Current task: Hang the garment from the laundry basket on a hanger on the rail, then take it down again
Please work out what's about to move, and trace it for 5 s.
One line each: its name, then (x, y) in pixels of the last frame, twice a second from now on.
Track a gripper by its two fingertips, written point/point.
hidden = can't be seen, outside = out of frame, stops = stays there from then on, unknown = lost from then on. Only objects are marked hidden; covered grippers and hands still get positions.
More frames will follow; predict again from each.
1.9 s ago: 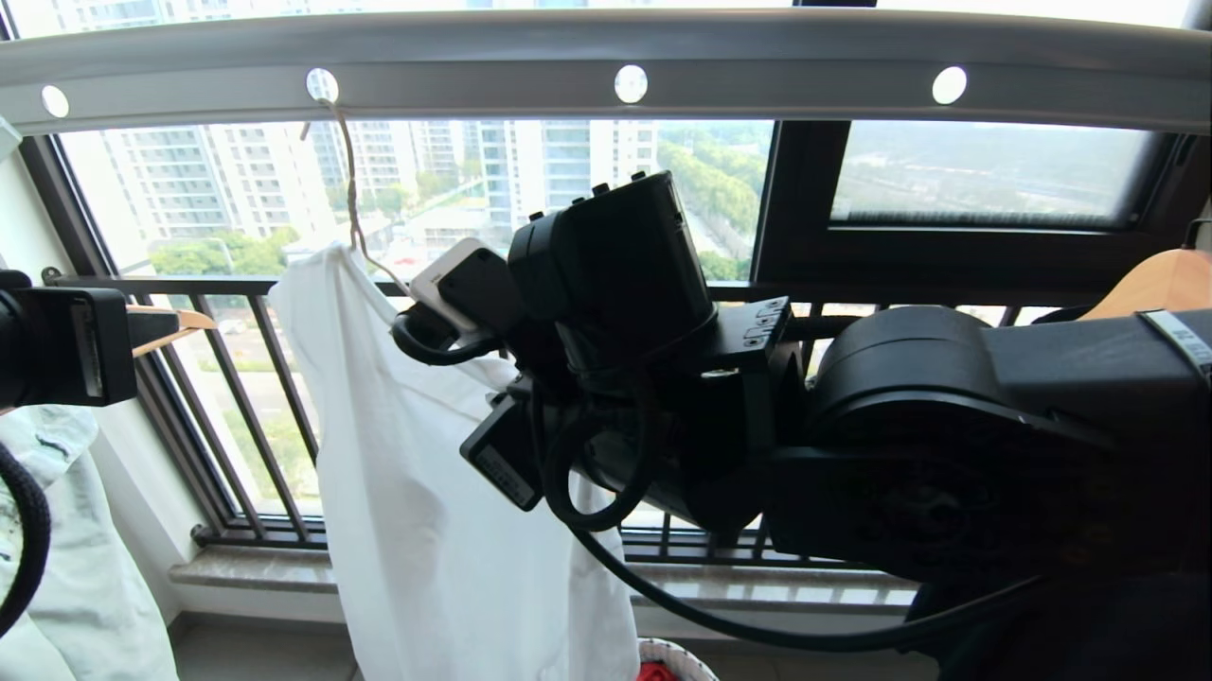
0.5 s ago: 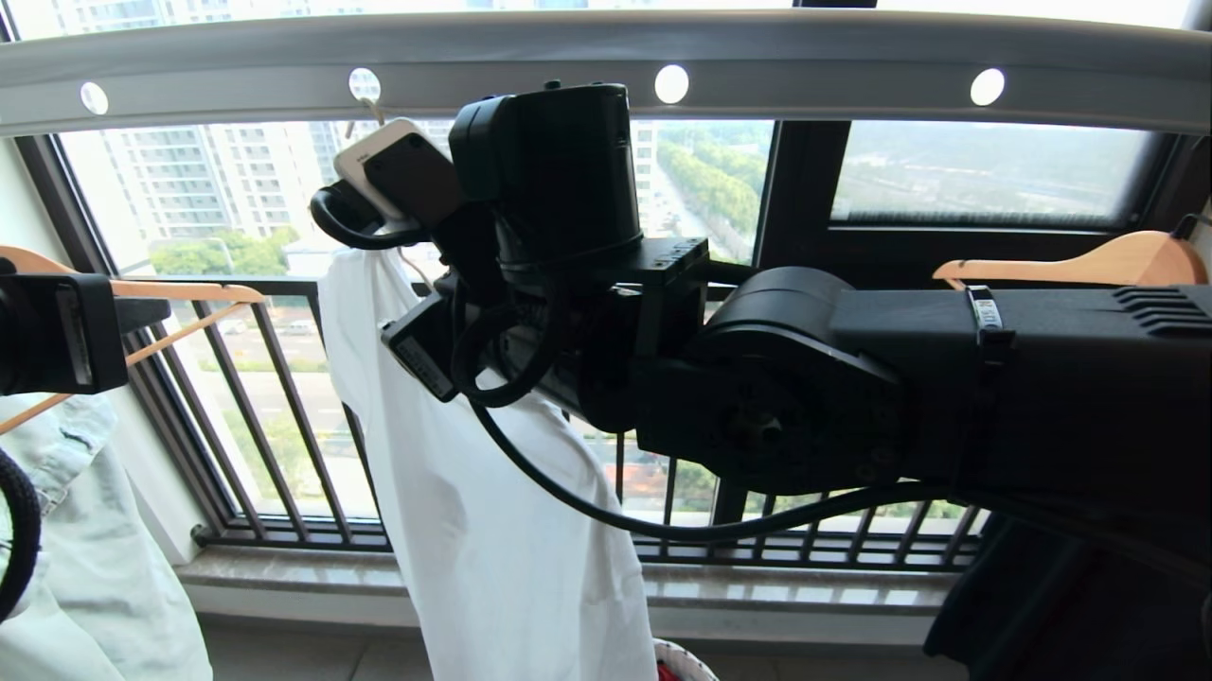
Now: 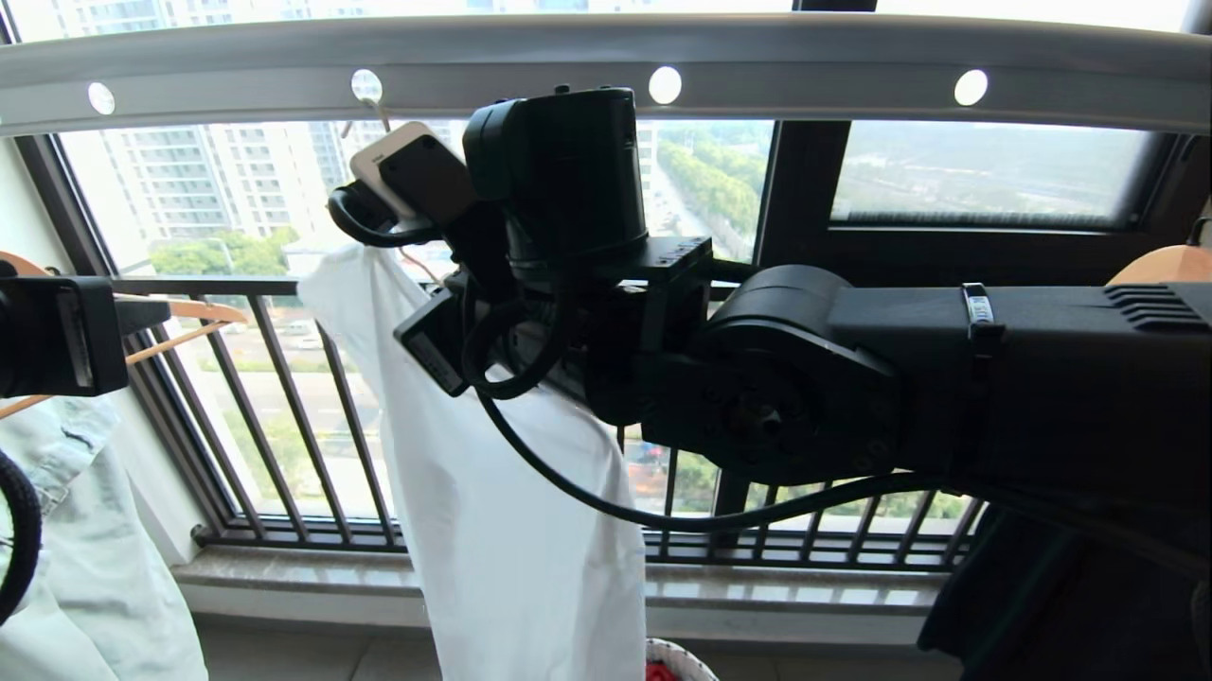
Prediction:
white printed T-shirt: (496, 492) (483, 482) (492, 484) (471, 481) (466, 479) (484, 479) (478, 472) (465, 464) (456, 465) (467, 473) (478, 480)
robot's left gripper: (172, 307)/(177, 307) (190, 355)/(194, 356) (221, 366)/(224, 365) (273, 322)/(308, 323) (319, 301)/(374, 304) (333, 284)/(388, 286) (367, 283)/(370, 283) (328, 247)/(331, 246) (296, 254)/(299, 253) (291, 264)/(299, 262) (257, 278)/(313, 265)

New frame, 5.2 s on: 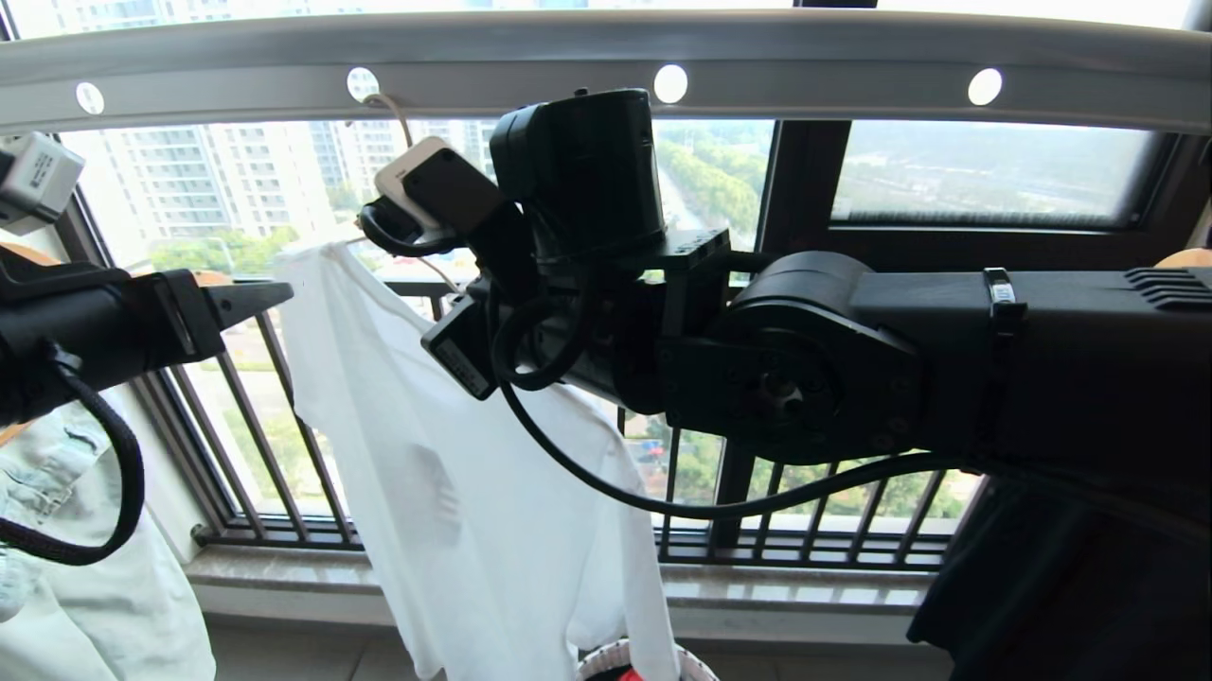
white printed T-shirt: (483, 482) (475, 483) (496, 499) (474, 501) (453, 492) (472, 495) (440, 492) (404, 489) (357, 495) stops
thin metal wire hanger: (462, 301) (462, 303) (462, 312) (432, 318) (418, 318) (426, 321) (405, 322) (382, 321) (349, 318) stops
robot's left gripper: (240, 299)/(292, 287) (171, 373)/(175, 372) (148, 431)/(151, 431) (166, 476)/(169, 476) (173, 530)/(175, 531) (10, 597)/(9, 601) outside outside outside outside outside
robot's right gripper: (462, 304)/(465, 302) (458, 310)/(470, 298) (425, 332)/(491, 269) (403, 337)/(542, 205) (675, 320)/(695, 297) (586, 390)/(588, 388) (508, 494)/(510, 492) (400, 579)/(403, 576) (441, 560)/(444, 557) (792, 461)/(794, 459) (1179, 410)/(1183, 409)

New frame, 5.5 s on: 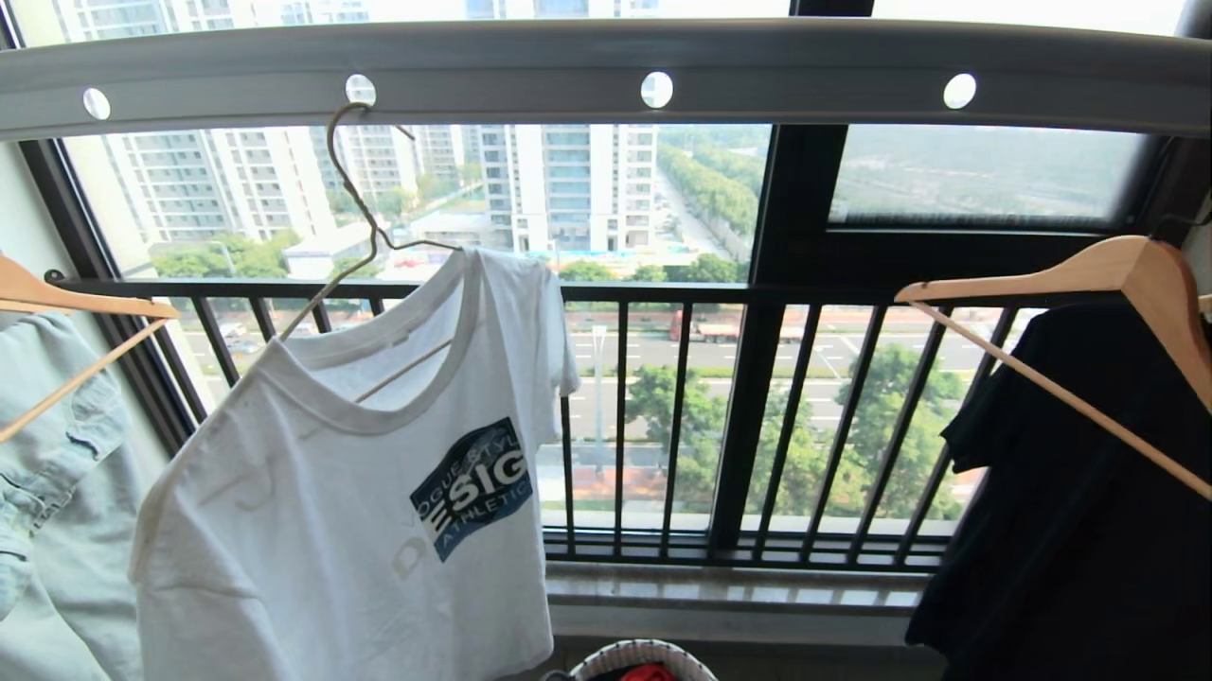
white printed T-shirt: (360, 492) (358, 500) (367, 501) (333, 501) (333, 501) (349, 500) (365, 499) (360, 501) (348, 500) (333, 498) (336, 496)
robot's left gripper: outside outside outside outside outside outside outside outside (3, 473)/(7, 475) (239, 239)/(241, 239) (309, 263)/(343, 263)

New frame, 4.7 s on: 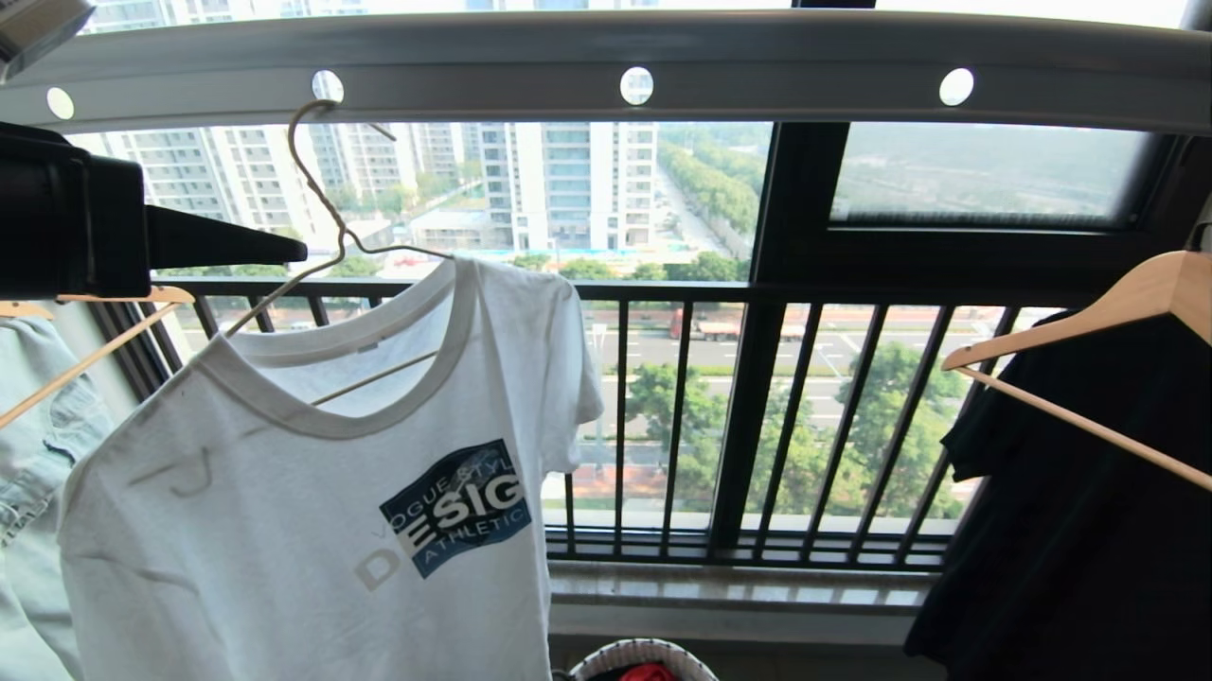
white printed T-shirt: (326, 498) (345, 494) (361, 492) (361, 491) (364, 488) (367, 484) (362, 478) (349, 476) (331, 459) (371, 493) (432, 546)
thin metal wire hanger: (320, 305) (335, 306) (348, 306) (348, 307) (348, 308) (348, 306) (341, 295) (325, 285) (285, 254) (322, 313) (385, 403)
robot's left gripper: (300, 247)/(307, 247) (288, 256)/(340, 255) (298, 266)/(368, 269) (338, 245)/(415, 252) (372, 245)/(444, 257) (402, 255)/(417, 257) (400, 244)/(405, 245) (383, 235)/(388, 236) (351, 205)/(357, 206) (329, 277)/(334, 279) (382, 396)/(387, 399)

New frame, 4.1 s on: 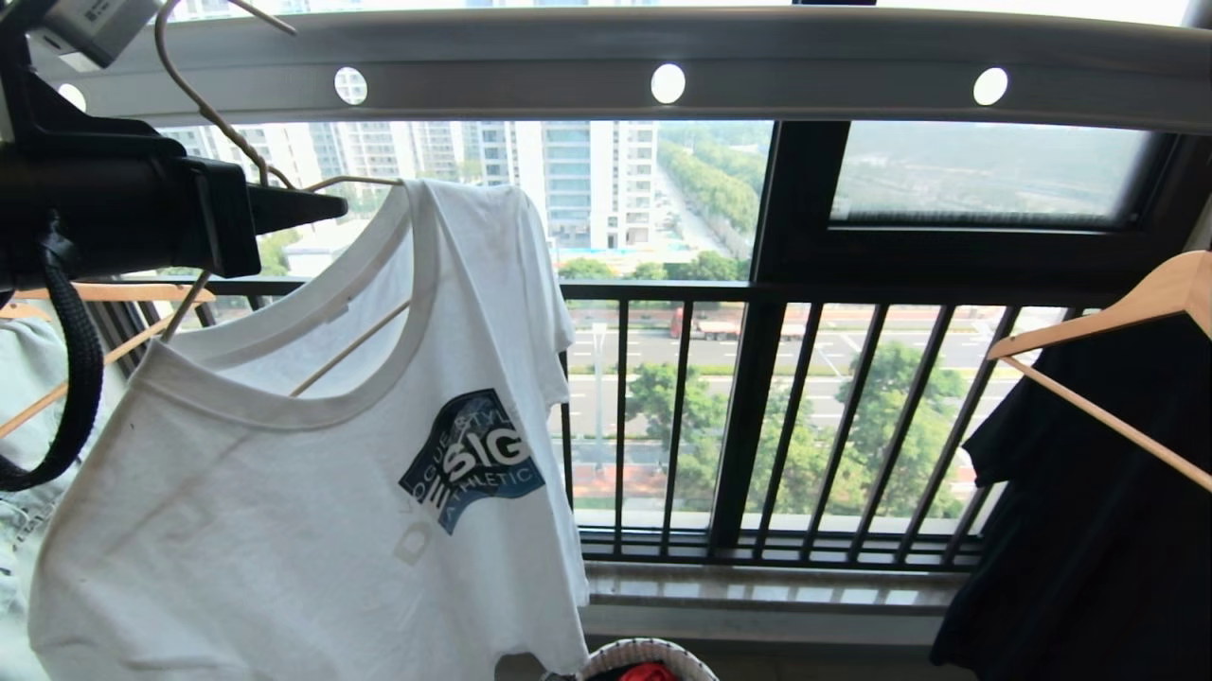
white printed T-shirt: (326, 454) (387, 507) (448, 560) (509, 587) (553, 568) (555, 569) (563, 564) (564, 561) (564, 552) stops
thin metal wire hanger: (275, 246) (339, 337) (402, 428) (469, 485) (523, 478) (532, 480) (536, 475) (534, 471) (537, 460) (546, 451) (550, 453)
robot's left gripper: (339, 203)/(345, 204) (327, 299)/(333, 301) (416, 399)/(421, 401) (516, 427)/(520, 429) (548, 423)/(553, 425) (555, 420)/(560, 421) (558, 416)/(563, 417) (561, 414)/(565, 415) (555, 401)/(561, 402) (562, 390)/(568, 391) (568, 393)/(573, 393)
robot's right gripper: outside outside outside outside outside outside (967, 383)/(968, 382) (741, 399)/(742, 398) (661, 440)/(663, 440) (626, 433)/(646, 425) (599, 441)/(663, 415)

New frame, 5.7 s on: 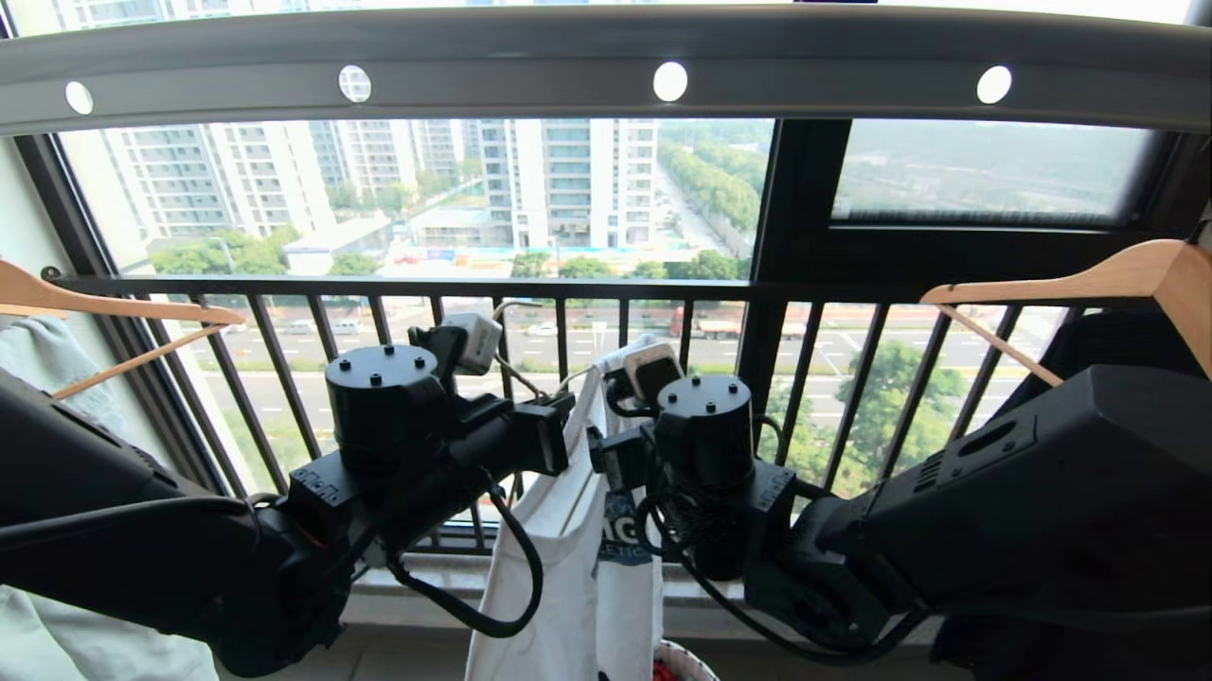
white printed T-shirt: (572, 545) (574, 543) (575, 544) (584, 544) (602, 535) (607, 533) (598, 535) (623, 535) (614, 538) (602, 542) (601, 549)
thin metal wire hanger: (551, 450) (551, 448) (553, 452) (557, 454) (569, 455) (578, 454) (583, 460) (592, 467) (587, 462) (581, 455) (573, 444)
robot's left gripper: (568, 392)/(573, 393) (567, 391)/(572, 391) (568, 395)/(574, 395) (567, 400)/(572, 401) (572, 416)/(577, 417) (574, 411)/(580, 412) (582, 419)/(587, 420) (590, 431)/(596, 433) (589, 424)/(595, 425) (584, 413)/(589, 415) (573, 404)/(579, 405)
robot's right gripper: (592, 428)/(672, 399) (610, 405)/(692, 381) (633, 383)/(702, 367) (672, 366)/(675, 365) (714, 324)/(716, 324) (720, 334)/(721, 334) (727, 331)/(728, 331) (739, 321)/(741, 321) (737, 333)/(739, 333) (726, 347)/(727, 347) (714, 357)/(715, 357)

